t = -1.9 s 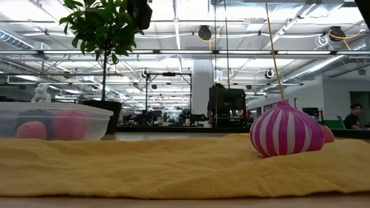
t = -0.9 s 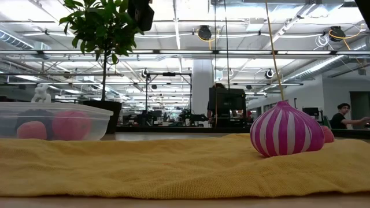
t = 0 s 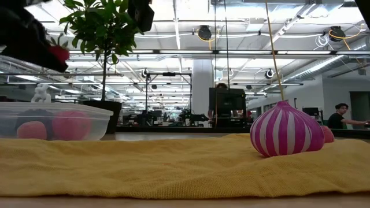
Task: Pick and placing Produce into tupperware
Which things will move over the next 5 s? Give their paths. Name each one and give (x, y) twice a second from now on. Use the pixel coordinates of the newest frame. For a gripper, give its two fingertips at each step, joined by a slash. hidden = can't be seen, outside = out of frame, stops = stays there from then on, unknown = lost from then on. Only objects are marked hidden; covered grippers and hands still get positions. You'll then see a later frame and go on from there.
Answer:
red strawberry with green leaves: (58, 53) (65, 73) (70, 87) (74, 91) (74, 94) (71, 96) (68, 98) (70, 99) (72, 100) hidden hidden
robot's left gripper: (69, 66)/(68, 69) (74, 90)/(74, 93) (70, 101)/(71, 104) (75, 106)/(75, 108) (72, 108)/(72, 110) (67, 112)/(67, 114) (64, 114)/(64, 116) stops

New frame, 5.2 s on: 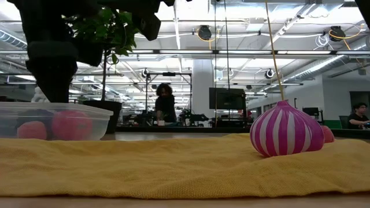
robot's left gripper: (64, 116)/(65, 116) (68, 36)/(60, 15) outside outside outside outside outside outside outside outside outside
robot's right gripper: outside outside/(124, 22) outside outside (349, 60)/(334, 62) (344, 120)/(331, 115) (325, 131)/(314, 126) (321, 138)/(310, 133) (325, 146)/(316, 140) (302, 109)/(297, 109) (215, 34)/(213, 46)

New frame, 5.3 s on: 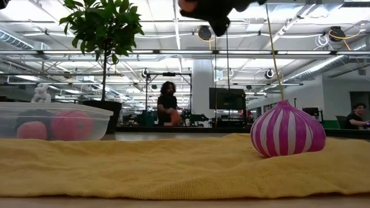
small pink peach: (188, 2) hidden hidden hidden (112, 6) (110, 17) (111, 17) (110, 19) (109, 21) stops
robot's left gripper: outside (64, 2)/outside (89, 20)/outside (94, 23)/(86, 4) (105, 37)/(97, 32) (107, 42)/(99, 42) (108, 41)/(100, 40) (111, 35)/(103, 34) (119, 36)/(112, 34) (120, 39)/(115, 38) (120, 37)/(116, 37)
robot's right gripper: (182, 1)/(180, 14) outside/(141, 6) outside/(107, 2) outside/(106, 3) outside/(106, 2) (101, 11)/(105, 27) (101, 14)/(106, 30) (96, 19)/(100, 36) stops

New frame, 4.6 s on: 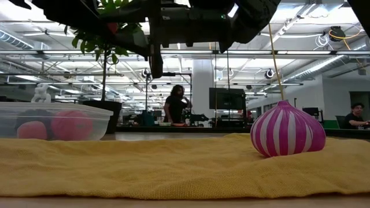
small pink peach: (109, 23) (109, 23) (109, 21) (95, 30) (62, 55) (54, 76) (61, 95) (62, 99) hidden hidden hidden
robot's left gripper: (119, 38)/(115, 38) (119, 37)/(116, 36) (120, 31)/(116, 30) (112, 42)/(109, 42) (65, 62)/(60, 59) (57, 100)/(55, 101) (64, 109)/(64, 111) (62, 110)/(62, 111) (61, 110)/(61, 112) (59, 71)/(50, 60) (45, 19)/outside
robot's right gripper: (96, 19)/(100, 36) (96, 18)/(100, 35) (94, 11)/(99, 33) (94, 12)/(99, 38) (95, 10)/(100, 36) (96, 8)/(100, 34) (95, 8)/(100, 34) (95, 6)/(99, 32) (95, 6)/(99, 32) outside/(114, 11) (197, 9)/(180, 37)

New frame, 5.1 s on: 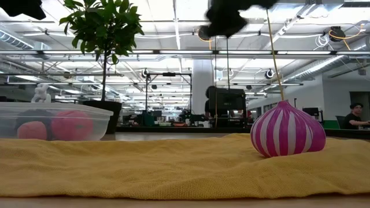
robot's right gripper: (226, 14)/(208, 36) (303, 104)/(285, 105) (313, 126)/(293, 125) (317, 128)/(293, 128) (315, 144)/(292, 142) (315, 151)/(294, 148) (312, 143)/(294, 142) (311, 143)/(295, 142) (311, 142)/(299, 142) (312, 142)/(299, 142) (307, 142)/(296, 141)

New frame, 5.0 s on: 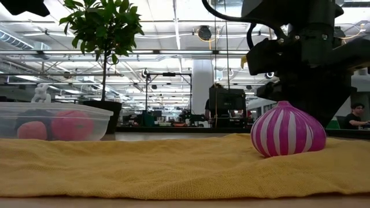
red strawberry with green leaves: hidden hidden hidden hidden hidden (86, 1) hidden hidden hidden (75, 5) (78, 15)
robot's left gripper: (48, 15)/outside (48, 15)/outside (77, 20)/outside (81, 32)/(67, 13) (57, 46)/(40, 35) (62, 25)/(49, 11) (76, 15)/(68, 2) (79, 12)/outside (77, 14)/(66, 3) (67, 25)/(55, 20) (73, 22)/(61, 21)
robot's right gripper: (307, 142)/(296, 141) (269, 88)/(260, 92) (192, 1)/(187, 10) outside outside outside outside outside outside outside/(75, 8) (74, 7)/(78, 19)

